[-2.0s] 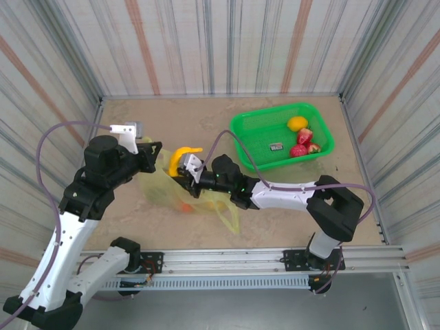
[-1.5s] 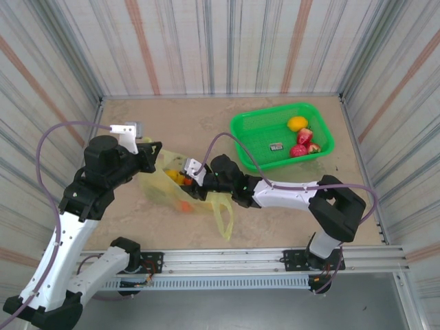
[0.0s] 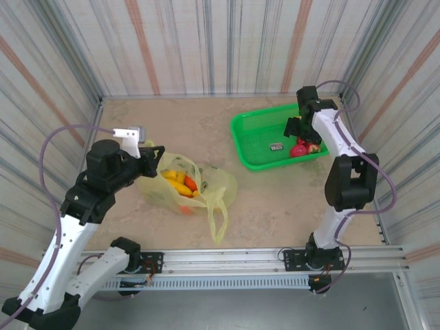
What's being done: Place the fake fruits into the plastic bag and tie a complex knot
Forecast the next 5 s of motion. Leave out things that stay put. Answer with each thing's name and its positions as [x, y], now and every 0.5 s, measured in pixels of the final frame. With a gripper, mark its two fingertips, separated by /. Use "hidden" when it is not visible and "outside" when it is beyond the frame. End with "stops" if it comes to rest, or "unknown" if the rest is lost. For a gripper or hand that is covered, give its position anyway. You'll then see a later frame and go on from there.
pink-red round fruit: [298, 151] [296, 149] [294, 147] [290, 138] [244, 136] [196, 173] [179, 192] [171, 200] stops
green plastic basket: [282, 136] [282, 136] [282, 136] [282, 136] [282, 136] [282, 136] [282, 136] [282, 136] [282, 136] [280, 131] [275, 119]
yellow lemon: [297, 124] [297, 124] [297, 124] hidden [297, 124] [297, 124] [297, 124] [297, 124] [297, 124] [297, 121] [295, 112]
robot's right gripper: [290, 135]/[310, 141] [288, 146]/[309, 149] [288, 151]/[303, 153] [283, 134]/[298, 137] [237, 130]/[250, 132] [188, 170]/[199, 167] [169, 180]/[186, 173] [184, 171]/[203, 161] [250, 149]/[250, 149] [288, 170]/[293, 172] [278, 131]/[291, 136]

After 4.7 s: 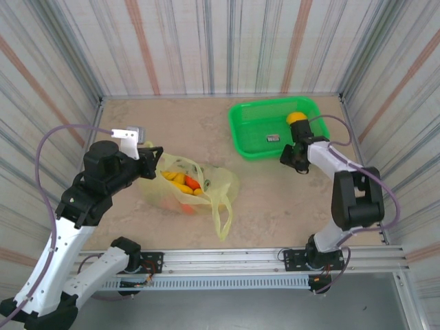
yellow plastic bag: [190, 184] [190, 184] [190, 184] [190, 184] [190, 184] [188, 184] [190, 169] [211, 170] [212, 169] [212, 168] [212, 161]
yellow banana: [181, 186] [181, 186] [181, 186] [181, 186] [181, 186] [181, 187] [187, 176] [199, 180] [199, 180] [199, 179] [199, 173]
pink-red round fruit: [170, 201] [170, 201] [170, 202] [170, 202] [170, 202] [169, 202] [192, 195] [195, 191] [196, 191] [196, 191] [196, 185]
green plastic basket: [278, 128] [272, 113] [269, 104] stops
yellow lemon: [296, 119] [295, 108] [294, 101] [294, 101] [294, 101] [294, 101] [294, 101] [294, 101] hidden hidden [294, 101]
red-orange fruit: [192, 183] [192, 183] [192, 183] [192, 183] [192, 183] [190, 183] [197, 165] [223, 176] [224, 176] [225, 175] [224, 170]
yellow-orange mango: [201, 197] [201, 197] [201, 197] [201, 197] [201, 197] [199, 197] [216, 168] [240, 190] [240, 190] [239, 190] [239, 184]
orange fruit: [188, 208] [188, 208] [188, 208] [188, 208] [188, 208] [188, 208] [208, 184] [217, 197] [217, 197] [216, 197] [216, 190]
green fruit: [155, 195] [155, 195] [155, 195] [155, 195] [155, 195] [154, 195] [179, 204] [181, 197] [181, 197] [181, 197] [183, 194]
robot's left gripper: [162, 150]/[162, 150] [162, 150]/[162, 150] [163, 150]/[163, 150] [163, 148]/[164, 148] [164, 148]/[164, 148] [165, 147]/[165, 147] [159, 139]/[159, 139] [170, 135]/[171, 135] [173, 134]/[173, 134] [171, 134]/[171, 135] [167, 131]/[167, 131]
robot's right gripper: [284, 160]/[294, 164] [264, 133]/[276, 136] [230, 162]/[237, 148] [226, 214]/[220, 196] [242, 215]/[229, 199] [213, 206]/[211, 202] [219, 121]/[219, 121] [231, 142]/[238, 138] [229, 133]/[240, 127] [226, 117]/[231, 117] [230, 96]/[232, 96]

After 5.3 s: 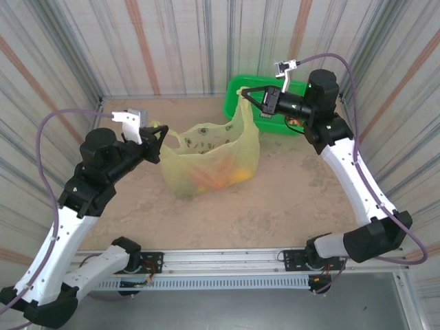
yellow plastic bag: [212, 154] [204, 167] [205, 168] [204, 172] stops
yellow banana: [200, 168] [197, 177] [196, 175] [197, 177] stops
pink-red round fruit: [197, 176] [190, 192] [190, 192] [191, 198] stops
red-orange fruit: [225, 164] [214, 168] stops
yellow-orange mango: [239, 175] [234, 186] stops
orange fruit: [217, 181] [210, 195] stops
green fruit: [184, 188] [175, 197] stops
robot's left gripper: [166, 128]/[167, 128] [175, 134]/[176, 134] [165, 137]/[172, 140] [169, 143]/[169, 143] [171, 143]/[172, 144] [170, 144]/[173, 146] [154, 143]/[167, 150] [156, 145]/[171, 154] [168, 148]/[169, 149] [169, 148]/[170, 148] [172, 150]/[172, 150]
robot's right gripper: [242, 93]/[243, 93] [237, 118]/[248, 113] [223, 120]/[234, 111] [185, 147]/[193, 134] [169, 149]/[176, 134] [161, 129]/[169, 117] [164, 123]/[170, 111] [164, 128]/[168, 115] [164, 132]/[167, 120] [161, 139]/[164, 125] [164, 137]/[167, 119]

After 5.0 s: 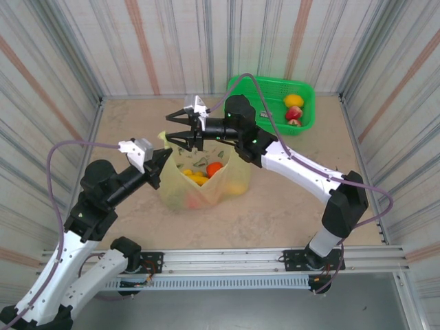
robot's left gripper: [172, 150]/[172, 150] [169, 148]/[175, 153] [151, 140]/[172, 153] [174, 131]/[192, 144] [191, 143]/[192, 143] [191, 146]/[191, 146] [191, 146]/[191, 146] [185, 143]/[194, 152] [181, 140]/[195, 155] [190, 139]/[198, 149] [195, 145]/[199, 151]
robot's right gripper: [164, 137]/[167, 119] [161, 133]/[163, 116] [163, 129]/[165, 112] [168, 133]/[169, 117] [177, 130]/[179, 116] [187, 136]/[189, 120] [169, 141]/[175, 125] [173, 130]/[173, 130] [175, 127]/[175, 127] [182, 136]/[181, 136] [187, 135]/[187, 135]

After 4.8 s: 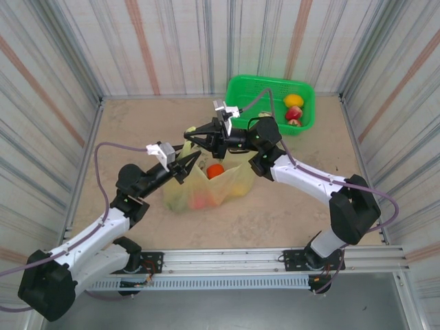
robot's left gripper: [194, 144]/[200, 152] [195, 146]/[199, 152] [196, 151]/[196, 151] [185, 145]/[186, 145] [185, 145]/[185, 145] [186, 146]/[186, 146] [187, 146]/[187, 147] [187, 148]/[187, 148] [184, 145]/[184, 146] stops
robot's right gripper: [185, 135]/[185, 135] [191, 134]/[191, 134] [194, 138]/[196, 125] [244, 132]/[255, 107] [245, 140]/[257, 121] [243, 139]/[247, 119] [229, 140]/[230, 127] [221, 135]/[221, 135] [218, 147]/[219, 144] [233, 143]/[236, 127] [243, 148]/[244, 130]

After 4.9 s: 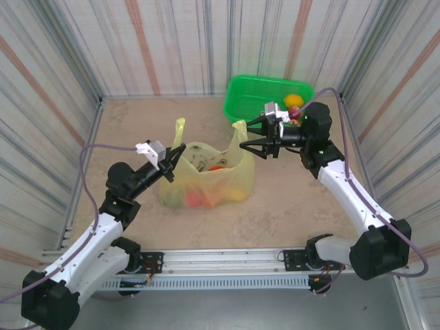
yellow plastic bag: [208, 173] [208, 173] [208, 173] [208, 174] [207, 178] [206, 182] [205, 185] stops
yellow banana: [202, 181] [202, 181] [202, 181] [202, 181] [203, 184] [204, 186] [204, 189] stops
pink-red round fruit: [193, 199] [193, 199] [193, 199] [194, 199] [195, 203] [197, 207] [198, 210] stops
orange fruit: [211, 199] [211, 199] [211, 199] [212, 200] [215, 201] [218, 202] stops
green fruit: [173, 197] [173, 197] [173, 197] [173, 198] [175, 201] [177, 204] [179, 207] stops
robot's left gripper: [184, 146]/[184, 146] [184, 146]/[184, 146] [184, 146]/[184, 146] [184, 146]/[185, 147] [200, 149]/[200, 149] [204, 160]/[205, 160] [201, 158]/[206, 164] [202, 156]/[209, 166] [205, 162]/[206, 164] stops
robot's right gripper: [240, 145]/[241, 128] [248, 153]/[250, 136] [240, 145]/[242, 133] [231, 139]/[231, 137] [217, 152]/[217, 152] [211, 152]/[211, 152] [207, 162]/[207, 162] [204, 165]/[204, 165] [202, 168]/[202, 167] [207, 172]/[206, 161] [205, 164]/[205, 164]

